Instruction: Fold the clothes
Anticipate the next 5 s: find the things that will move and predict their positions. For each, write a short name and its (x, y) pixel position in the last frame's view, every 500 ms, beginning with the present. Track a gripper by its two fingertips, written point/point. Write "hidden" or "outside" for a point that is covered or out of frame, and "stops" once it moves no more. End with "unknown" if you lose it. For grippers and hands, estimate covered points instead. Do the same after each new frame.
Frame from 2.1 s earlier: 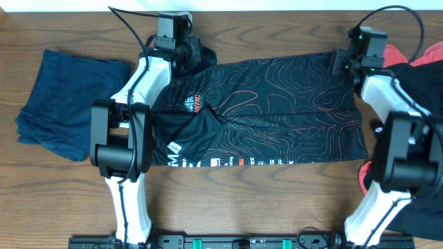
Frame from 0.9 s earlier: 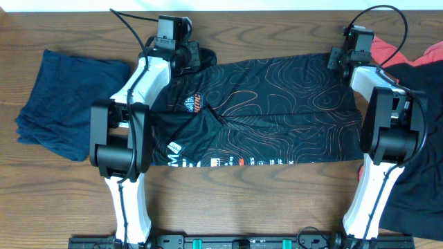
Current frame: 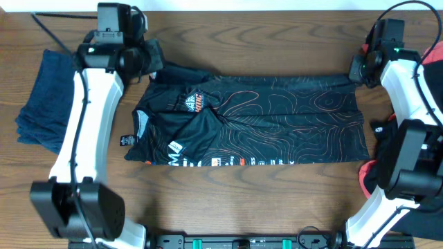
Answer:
black printed cycling jersey: (246, 120) (244, 132) (247, 135) stops
robot's left gripper: (157, 60)/(157, 60) (152, 88)/(152, 88) (153, 114)/(153, 114) (158, 130)/(159, 130) (161, 107)/(162, 106) (168, 111)/(169, 111) (166, 121)/(169, 120) (159, 125)/(175, 121) (159, 134)/(174, 130) stops
robot's right gripper: (364, 75)/(364, 75) (368, 98)/(368, 98) (373, 111)/(373, 111) (375, 121)/(375, 121) (375, 122)/(375, 122) (375, 120)/(375, 120) (373, 120)/(374, 120) (371, 120)/(377, 120) (361, 127)/(375, 128) (355, 129)/(371, 132) (350, 126)/(360, 128)

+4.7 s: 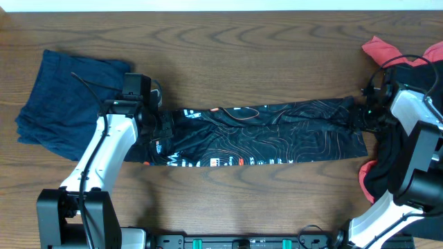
black printed cycling jersey: (248, 134) (250, 134) (257, 132) (254, 133) (246, 134) (240, 135) stops
robot's right gripper: (349, 125)/(365, 129) (351, 126)/(351, 126) (370, 115)/(370, 115) (342, 107)/(342, 107) (291, 113)/(291, 113) (277, 118)/(281, 116) (286, 117)/(299, 114) (285, 130)/(298, 127) (286, 129)/(293, 127) (278, 140)/(278, 140) (264, 155)/(265, 154)

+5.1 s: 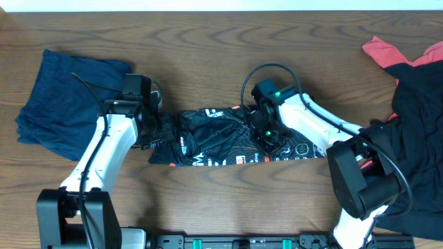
robot's left gripper: (159, 136)/(174, 132) (158, 136)/(176, 132) (154, 137)/(179, 131) (157, 140)/(181, 135) (167, 140)/(177, 138) (162, 136)/(163, 136) (150, 111)/(150, 111) (238, 117)/(239, 117) (251, 123)/(252, 123) (256, 124)/(257, 124) (248, 123)/(249, 123)
robot's right gripper: (263, 154)/(266, 153) (266, 103)/(271, 101) (273, 112)/(279, 111) (276, 116)/(287, 113) (278, 115)/(289, 112) (287, 113)/(297, 111) (322, 108)/(332, 108) (327, 109)/(337, 109) (326, 111)/(335, 111) (308, 113)/(310, 113) (280, 124)/(282, 124)

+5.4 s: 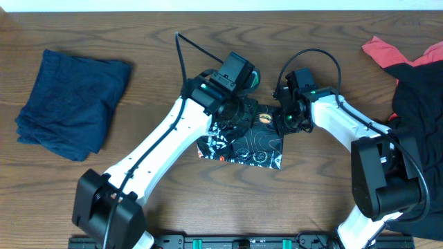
black printed cycling jersey: (241, 135) (242, 135) (243, 135) (243, 135) (243, 135) (248, 128) stops
robot's left gripper: (248, 116)/(249, 117) (261, 120)/(262, 121) (257, 117)/(271, 123) (214, 106)/(230, 109) (203, 106)/(218, 107) (203, 106)/(218, 107) (202, 106)/(218, 108) (208, 96)/(222, 97) (210, 106)/(224, 107) (210, 110)/(223, 112) (208, 115)/(221, 117)
robot's right gripper: (278, 128)/(279, 128) (278, 128)/(279, 128) (278, 128)/(287, 128) (283, 112)/(293, 111) (263, 133)/(272, 130) (278, 100)/(278, 100) (287, 83)/(295, 81) (285, 124)/(296, 121) (281, 132)/(289, 130) (303, 137)/(303, 137) (306, 134)/(307, 134)

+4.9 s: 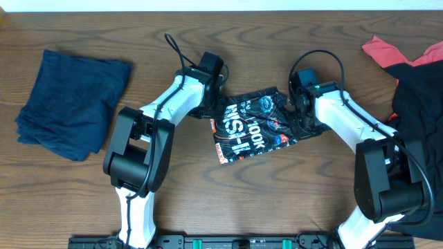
black printed cycling jersey: (253, 125) (247, 132) (244, 135) (243, 137) (242, 139) (242, 140) (243, 140) (243, 140) (246, 143) (210, 107) (165, 81)
robot's left gripper: (208, 115)/(222, 116) (197, 136)/(212, 136) (207, 87)/(234, 90) (218, 101)/(242, 111) (214, 111)/(229, 118) (212, 120)/(233, 123) (210, 92)/(238, 98) (223, 101)/(247, 108) (249, 115)/(249, 115) (210, 83)/(210, 83) (148, 54)/(149, 54)
robot's right gripper: (307, 134)/(307, 134) (307, 126)/(309, 126) (288, 132)/(290, 132) (280, 141)/(283, 141) (278, 134)/(281, 134) (275, 113)/(280, 112) (284, 116)/(292, 114) (289, 119)/(297, 118) (289, 120)/(298, 118) (296, 121)/(304, 120) (299, 120)/(308, 119)

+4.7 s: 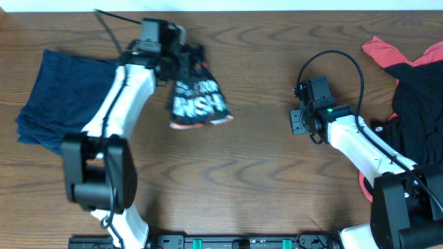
black printed cycling jersey: (196, 93) (145, 73) (115, 70) (75, 79) (72, 81) (69, 84) stops
robot's left gripper: (181, 64)/(182, 64) (128, 52)/(129, 52) (70, 55)/(71, 54) (26, 82)/(37, 72) (17, 90)/(43, 68) (122, 51)/(154, 46) (142, 95)/(175, 92) (114, 119)/(154, 117) (98, 132)/(142, 130) (108, 156)/(150, 153) (112, 173)/(152, 170)
robot's right gripper: (299, 120)/(307, 119) (299, 120)/(308, 119) (302, 119)/(311, 118) (301, 119)/(311, 118) (299, 119)/(313, 117) (281, 92)/(305, 91) (328, 91)/(362, 98) (349, 124)/(390, 132) (344, 149)/(384, 157) (338, 171)/(377, 179) (335, 152)/(373, 157)

